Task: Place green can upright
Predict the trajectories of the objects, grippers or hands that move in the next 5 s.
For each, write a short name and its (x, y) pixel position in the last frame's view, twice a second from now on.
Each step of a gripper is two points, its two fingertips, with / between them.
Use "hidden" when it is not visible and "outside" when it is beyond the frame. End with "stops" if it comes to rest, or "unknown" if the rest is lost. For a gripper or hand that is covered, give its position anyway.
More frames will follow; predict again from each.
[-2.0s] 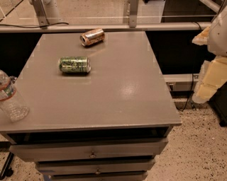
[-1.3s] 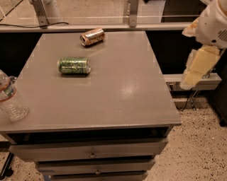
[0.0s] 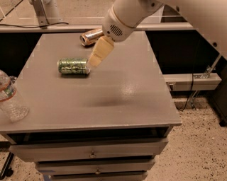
green can: (74, 66) (75, 65) (74, 66) (74, 66) (75, 65) (74, 66) (74, 66) (75, 61) (77, 56) (79, 49) (84, 48)
robot gripper: (90, 68)/(104, 28) (89, 67)/(104, 27) (76, 64)/(93, 28) (59, 64)/(77, 30) (45, 69)/(63, 36) (47, 77)/(62, 43) (55, 82)/(67, 48) (60, 73)/(69, 47) (64, 64)/(71, 45) (67, 54)/(73, 40) (70, 49)/(75, 36)

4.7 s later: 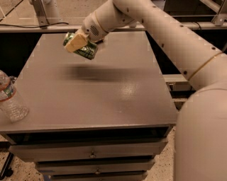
green can: (81, 46) (85, 48) (90, 49) (99, 49) (113, 50) (123, 55) (133, 59) (140, 63) (143, 64) (147, 65) (146, 65)
robot gripper: (67, 49)/(73, 36) (71, 48)/(76, 36) (76, 48)/(81, 36) (85, 48)/(90, 36) (101, 49)/(104, 37) (112, 53)/(115, 42) (123, 57)/(127, 46) (131, 60)/(136, 49) (135, 62)/(139, 51) (138, 64)/(143, 53) (144, 70)/(150, 54)

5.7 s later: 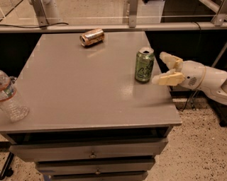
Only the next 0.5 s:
robot gripper: (153, 81)/(161, 55) (173, 60)/(181, 30)

